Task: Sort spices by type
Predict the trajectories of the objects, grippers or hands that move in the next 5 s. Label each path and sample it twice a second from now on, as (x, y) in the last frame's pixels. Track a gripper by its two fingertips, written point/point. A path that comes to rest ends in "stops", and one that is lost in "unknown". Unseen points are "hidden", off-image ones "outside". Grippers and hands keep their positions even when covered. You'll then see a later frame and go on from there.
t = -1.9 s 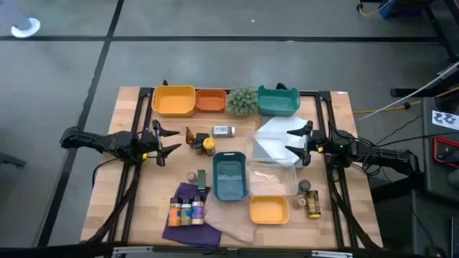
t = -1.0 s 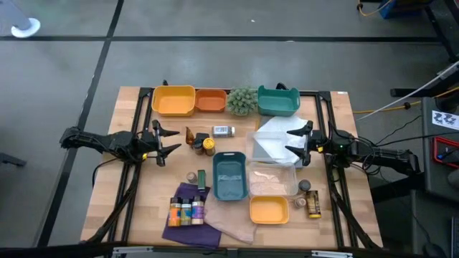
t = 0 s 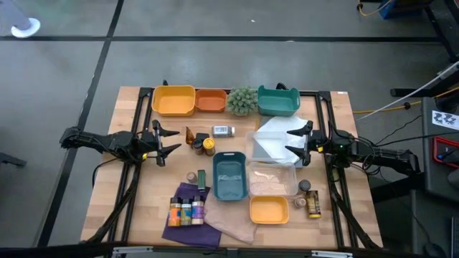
robot's left gripper: (180, 134)/(182, 144) (180, 134)/(181, 144) (180, 134)/(181, 144) (174, 122)/(175, 130) (174, 116)/(177, 123) (181, 110)/(185, 117) (180, 125)/(187, 128) (181, 129)/(189, 132) (182, 131)/(191, 133) (182, 133)/(191, 135) (186, 133)/(189, 134)

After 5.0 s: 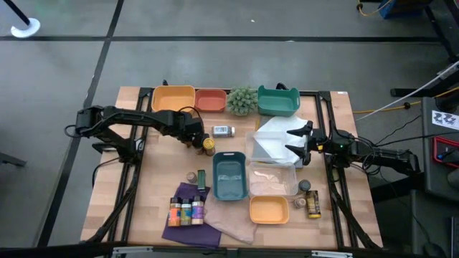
small brown bottle: (189, 138) (186, 121) (183, 103) (182, 92) (186, 95) stops
robot's left gripper: (186, 133)/(189, 134) (188, 129)/(188, 129) (187, 102)/(187, 102) (182, 89)/(182, 89) (190, 93)/(190, 93) (190, 94)/(190, 94) (190, 93)/(190, 94) (189, 92)/(192, 93) (189, 89)/(194, 91) (189, 84)/(194, 86) (196, 90)/(200, 93)

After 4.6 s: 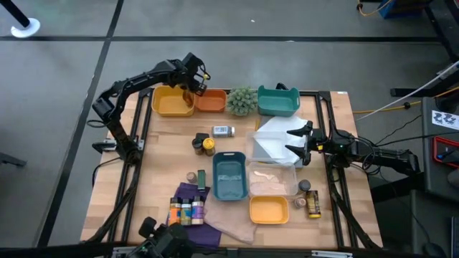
robot's left gripper: (189, 84)/(194, 87) (199, 94)/(203, 97) (211, 103)/(216, 109) (215, 127)/(217, 136) (209, 136)/(209, 146) (208, 136)/(209, 147) (208, 137)/(209, 148) (210, 139)/(211, 150) (211, 140)/(212, 150) (211, 140)/(212, 149) (213, 134)/(215, 143)

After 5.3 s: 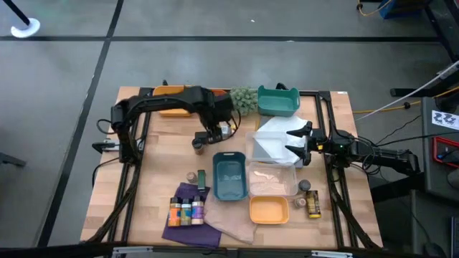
robot's left gripper: (216, 124)/(218, 133) (210, 100)/(214, 107) (205, 87)/(211, 94) (204, 94)/(209, 100) (203, 93)/(208, 99) (202, 92)/(209, 100) (202, 92)/(209, 100) (202, 92)/(209, 99) (207, 85)/(215, 93) (220, 92)/(225, 101) (232, 114)/(233, 125)

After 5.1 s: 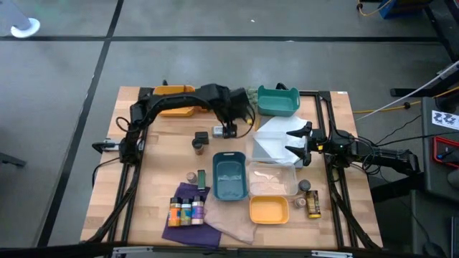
robot's left gripper: (232, 118)/(233, 129) (232, 122)/(232, 133) (231, 124)/(232, 135) (232, 125)/(232, 135) (232, 127)/(232, 134) (233, 128)/(233, 132) (232, 128)/(233, 135) (231, 128)/(232, 136) (231, 130)/(231, 136) (233, 129)/(233, 136) (239, 124)/(239, 131)

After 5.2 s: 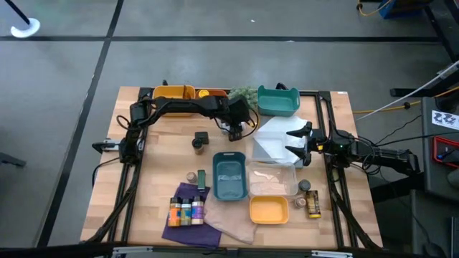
grey spice bottle with white cap: (232, 128) (239, 124) hidden hidden (262, 134) (262, 135) (262, 135) (262, 135) (264, 130) (271, 107) (287, 92)
robot's left gripper: (242, 122)/(242, 129) (249, 116)/(250, 124) (262, 118)/(261, 127) (270, 126)/(268, 135) (271, 129)/(269, 138) (270, 131)/(269, 140) (271, 131)/(269, 140) (270, 127)/(269, 137) (266, 122)/(265, 134) (244, 114)/(244, 127) (242, 113)/(242, 125)
robot's right gripper: (285, 146)/(286, 133) (288, 131)/(291, 124) (291, 127)/(291, 124) (278, 130)/(281, 129) (267, 136)/(272, 134) (264, 133)/(270, 131) (264, 132)/(268, 131) (264, 133)/(268, 131) (265, 127)/(270, 125) (278, 103)/(284, 101) (289, 93)/(297, 92)

